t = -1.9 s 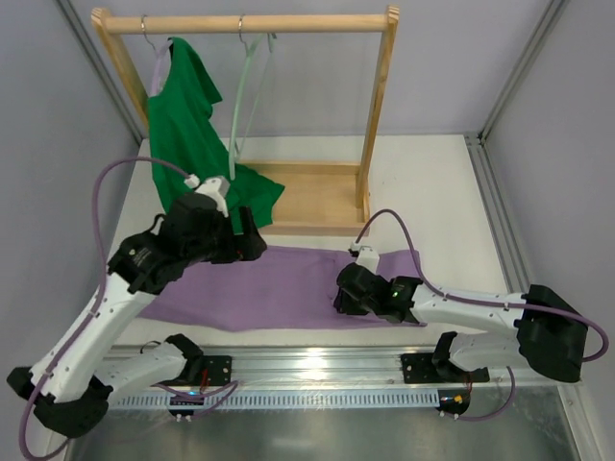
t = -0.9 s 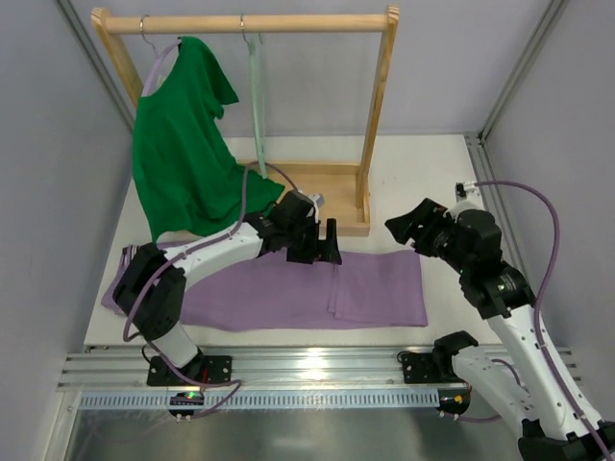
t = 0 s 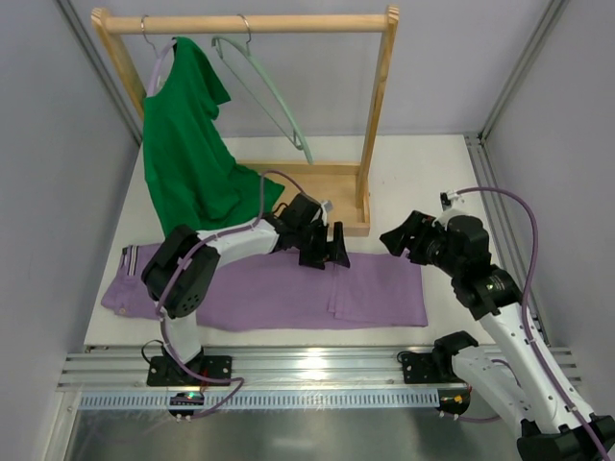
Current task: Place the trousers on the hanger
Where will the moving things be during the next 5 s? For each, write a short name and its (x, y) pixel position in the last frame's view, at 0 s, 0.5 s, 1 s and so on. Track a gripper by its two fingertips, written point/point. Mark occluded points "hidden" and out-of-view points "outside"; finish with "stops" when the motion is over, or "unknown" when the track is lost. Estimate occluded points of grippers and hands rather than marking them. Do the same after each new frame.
purple trousers: (267, 287) (267, 287) (268, 287) (270, 288) (274, 288) (267, 285) (255, 283) (246, 285) (242, 285) (256, 285) (275, 285)
mint green hanger: (265, 91) (257, 96) (255, 96) (246, 94) (244, 91) (246, 90) (242, 89) (234, 88) (241, 89) (243, 96) (256, 95)
robot's left gripper: (326, 268)/(350, 266) (331, 271)/(353, 271) (334, 270)/(353, 270) (347, 274)/(350, 274) (379, 268)/(379, 268) (347, 248)/(347, 248) (279, 251)/(280, 251) (245, 255)/(246, 255) (229, 269)/(230, 269) (251, 271)/(251, 271) (281, 269)/(282, 269)
robot's right gripper: (383, 236)/(403, 241) (380, 240)/(401, 245) (380, 240)/(402, 245) (383, 237)/(405, 243) (397, 224)/(419, 232) (402, 218)/(422, 230) (387, 247)/(408, 261) (366, 260)/(386, 270) (361, 272)/(367, 275) (378, 272)/(378, 272) (403, 267)/(418, 276)

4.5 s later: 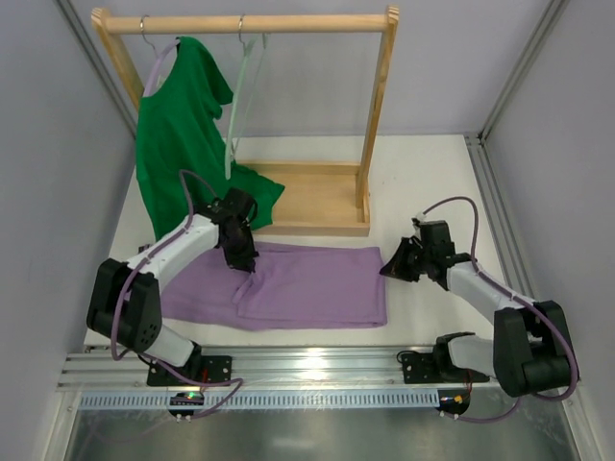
purple trousers: (258, 285) (276, 285) (279, 285) (275, 284) (268, 284) (264, 283) (295, 282) (315, 280) (309, 279) stops
mint green hanger: (243, 96) (257, 95) (265, 94) (260, 95) (254, 97) (252, 97) (245, 95) (242, 95) (253, 93) (265, 95) (274, 97)
robot's left gripper: (254, 271)/(254, 271) (281, 268)/(281, 268) (251, 246)/(252, 246) (223, 258)/(223, 258) (201, 269)/(201, 269) (193, 264)/(193, 264) (228, 277)/(228, 277) (260, 258)/(260, 258) (226, 240)/(226, 240) (211, 256)/(219, 255) (214, 247)/(237, 243)
robot's right gripper: (382, 272)/(382, 272) (401, 264)/(419, 275) (387, 261)/(407, 273) (375, 267)/(392, 277) (364, 273)/(380, 280) (356, 274)/(369, 279) (397, 272)/(397, 272) (405, 263)/(426, 276) (401, 259)/(422, 273) (389, 263)/(408, 274) (349, 269)/(365, 271)

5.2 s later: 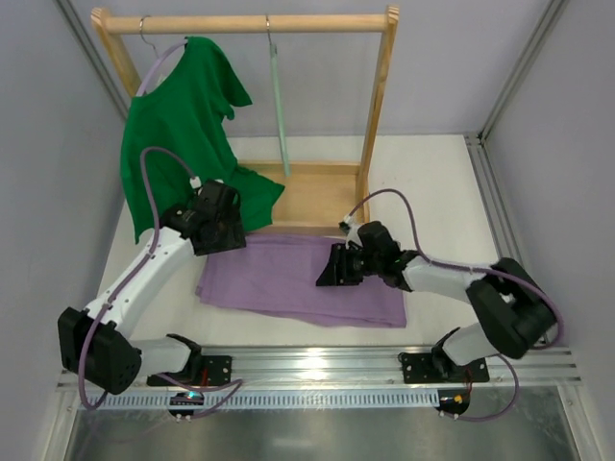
mint green hanger: (279, 97) (276, 97) (298, 94) (293, 96) (286, 98) (275, 98) (264, 99) (272, 95) (268, 91) stops
green T-shirt on lilac hanger: (186, 154) (186, 154) (186, 154) (185, 152) (184, 151) (184, 151) (184, 151) (185, 151) (186, 153) (194, 156) (208, 162)
robot's left gripper: (215, 249)/(240, 244) (199, 222)/(236, 213) (186, 215)/(215, 204) (222, 274)/(222, 273) (221, 285)/(221, 284) (215, 260)/(215, 260) (214, 274)/(214, 274) (206, 278)/(206, 278) (202, 284)/(202, 284) (173, 227)/(190, 205) (187, 224)/(212, 205)
robot's right gripper: (318, 283)/(327, 283) (320, 303)/(328, 302) (291, 265)/(295, 263) (267, 302)/(270, 302) (287, 291)/(290, 290) (357, 279)/(360, 280) (359, 268)/(362, 269) (351, 258)/(354, 258) (379, 267)/(382, 267) (368, 227)/(385, 231) (339, 143)/(367, 153)

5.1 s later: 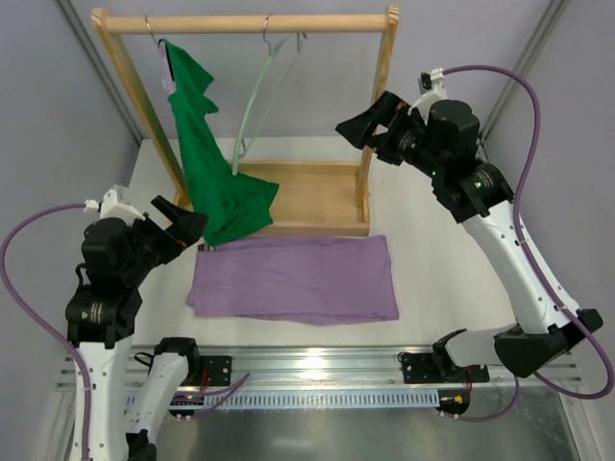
mint green hanger: (264, 94) (275, 98) (274, 98) (281, 97) (289, 93) (283, 93) (280, 96) (280, 97) (276, 94) (264, 95) (254, 113)
robot's left gripper: (179, 234)/(206, 215) (161, 181)/(189, 168) (223, 145)/(246, 137) (221, 131)/(245, 127) (299, 136)/(331, 135) (299, 133)/(326, 130) (287, 131)/(301, 130) (284, 129)/(287, 129) (277, 119)/(280, 119) (270, 115)/(273, 114) (246, 142)/(249, 142)
robot's right gripper: (338, 128)/(364, 140) (346, 192)/(372, 197) (365, 222)/(395, 228) (364, 225)/(394, 231) (356, 227)/(385, 228) (356, 233)/(385, 232) (357, 233)/(386, 231) (356, 232)/(385, 230) (356, 230)/(385, 228) (357, 229)/(386, 228) (362, 232)/(392, 232)

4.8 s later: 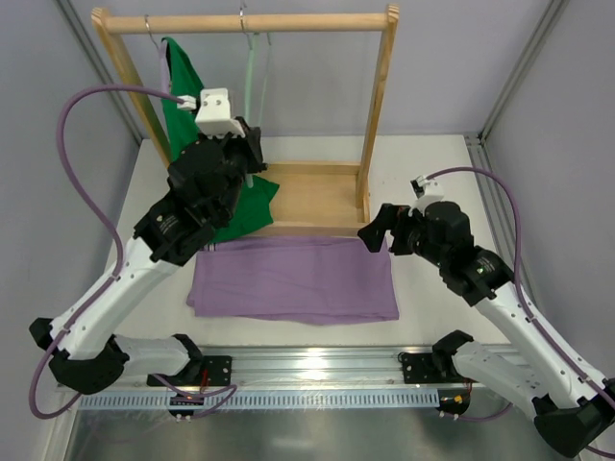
mint green hanger: (254, 98) (256, 134) (267, 178) (274, 199) (279, 202) (283, 210) (326, 258) (339, 269) (345, 270) (351, 276) (359, 290)
robot's left gripper: (256, 127)/(259, 127) (256, 175)/(258, 176) (263, 219)/(266, 219) (266, 228)/(269, 229) (273, 230)/(275, 230) (280, 237)/(283, 237) (276, 239)/(292, 240) (257, 251)/(279, 249) (253, 272)/(277, 268) (233, 256)/(260, 251) (227, 286)/(252, 273)
robot's right gripper: (360, 232)/(390, 231) (356, 230)/(384, 232) (300, 191)/(318, 199) (275, 168)/(298, 176) (271, 179)/(296, 183) (278, 175)/(280, 176) (317, 226)/(320, 226) (336, 257)/(338, 257) (341, 261)/(344, 261) (337, 251)/(339, 251) (344, 274)/(345, 274)

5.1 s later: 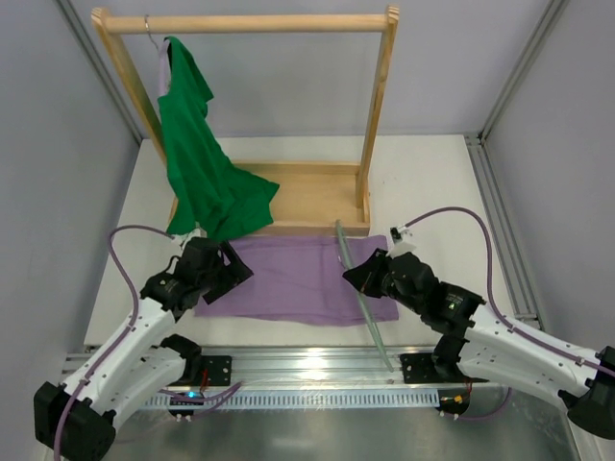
mint green hanger: (361, 294) (341, 288) (329, 294) (317, 300) (311, 294) (304, 292) (298, 291) (298, 293) (290, 297) (289, 295) (282, 303)
robot's left gripper: (228, 288)/(251, 272) (210, 305)/(229, 279) (225, 283)/(245, 263) (263, 274)/(277, 265) (259, 279)/(270, 275) (259, 280)/(272, 278) (261, 276)/(275, 273) (264, 271)/(274, 268) (270, 267)/(270, 267) (266, 265)/(266, 265) (256, 273)/(256, 273)
robot's right gripper: (345, 274)/(347, 274) (327, 268)/(328, 268) (314, 273)/(315, 274) (301, 285)/(302, 285) (294, 276)/(294, 276) (290, 274)/(291, 274) (282, 271)/(283, 272) (280, 275)/(281, 276) (277, 281)/(283, 282) (283, 309)/(291, 307) (262, 320)/(270, 317)

